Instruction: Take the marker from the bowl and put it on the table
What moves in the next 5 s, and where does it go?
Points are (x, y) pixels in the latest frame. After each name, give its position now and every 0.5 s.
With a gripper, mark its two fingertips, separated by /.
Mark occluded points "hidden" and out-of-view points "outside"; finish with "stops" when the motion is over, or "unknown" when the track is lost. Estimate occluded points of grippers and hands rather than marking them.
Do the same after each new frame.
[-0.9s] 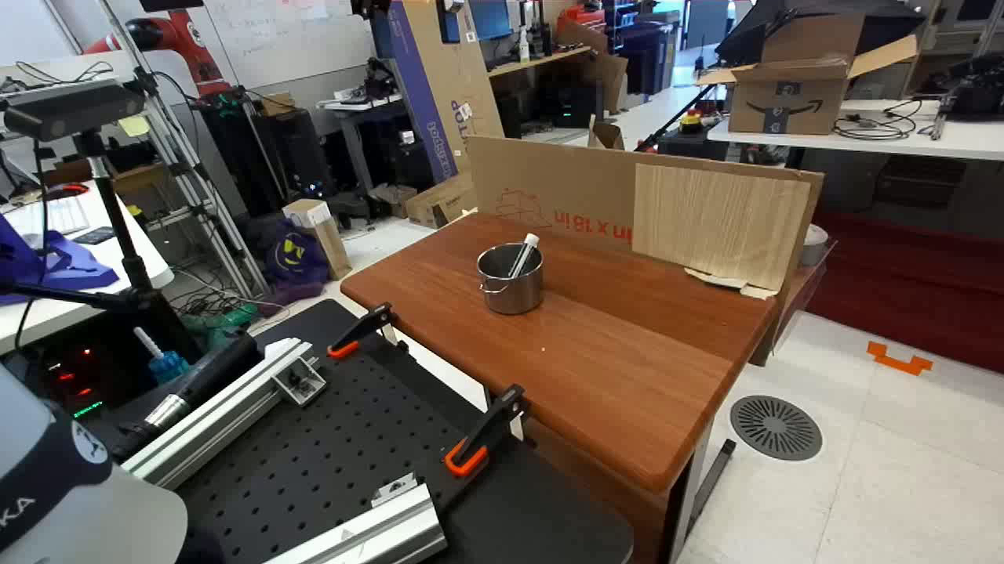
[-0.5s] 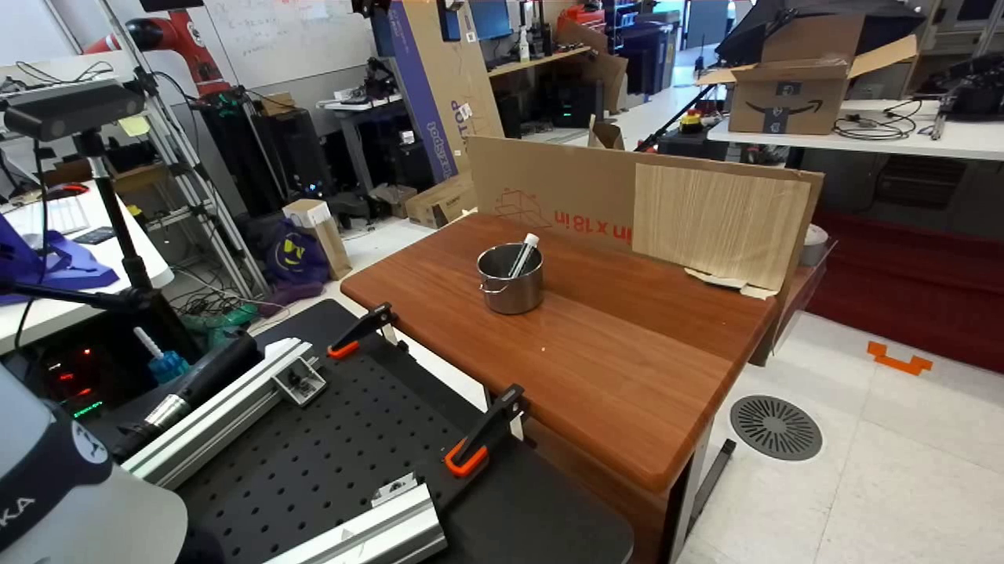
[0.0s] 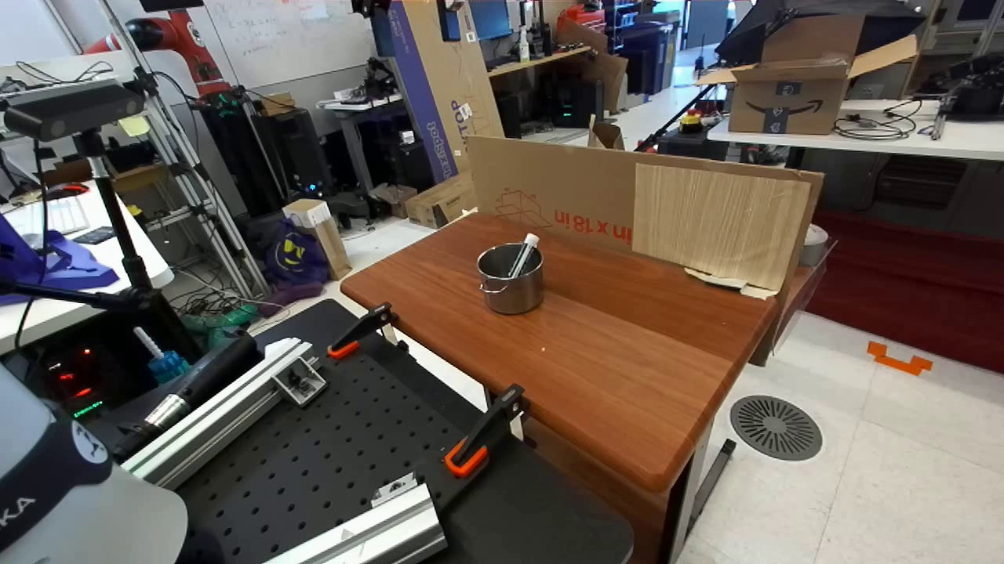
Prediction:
white marker with black cap: (518, 268) (518, 268) (518, 268) (518, 268) (518, 268) (518, 268) (518, 268) (518, 268) (517, 258) (515, 224) (488, 195)
gripper: (452, 40)/(392, 55) (469, 46)/(410, 60) (512, 123)/(459, 122) (529, 175)/(481, 163) (539, 214)/(494, 197) (545, 241)/(502, 221) (546, 246)/(519, 234) (541, 241)/(532, 237) (542, 237)/(533, 232) (543, 198)/(534, 193) (521, 168)/(513, 162)

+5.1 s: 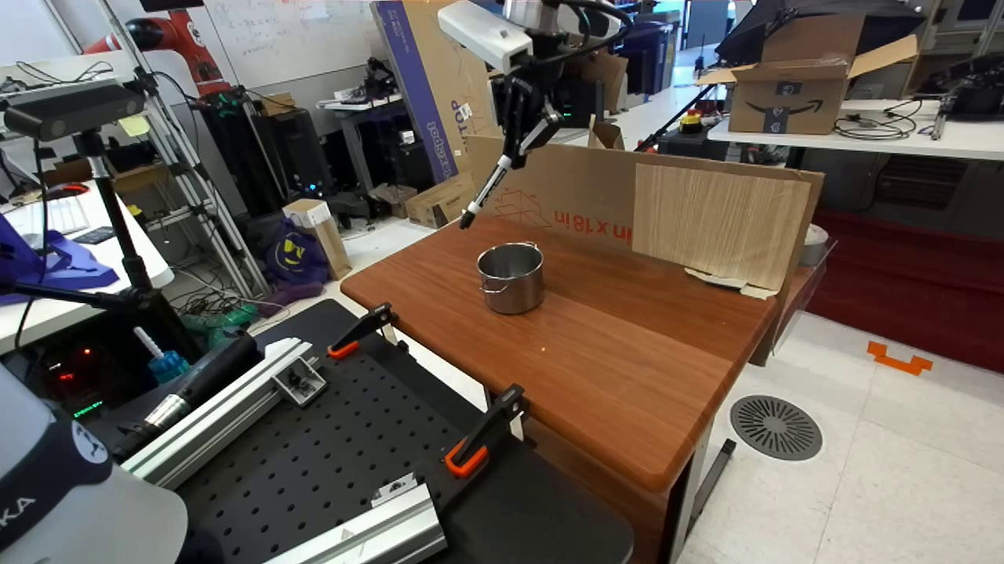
white marker with black cap: (485, 191) (473, 198) (469, 205) (471, 224) (471, 244) (478, 252) (486, 255) stops
gripper: (517, 168)/(510, 162) (506, 181)/(501, 174) (500, 192)/(496, 185) (502, 211)/(499, 205) (503, 234)/(499, 229) (513, 246)/(509, 242) (524, 252)/(521, 247) (529, 253)/(520, 241) (534, 253)/(519, 233) (529, 241)/(515, 221) (514, 207)/(497, 188)

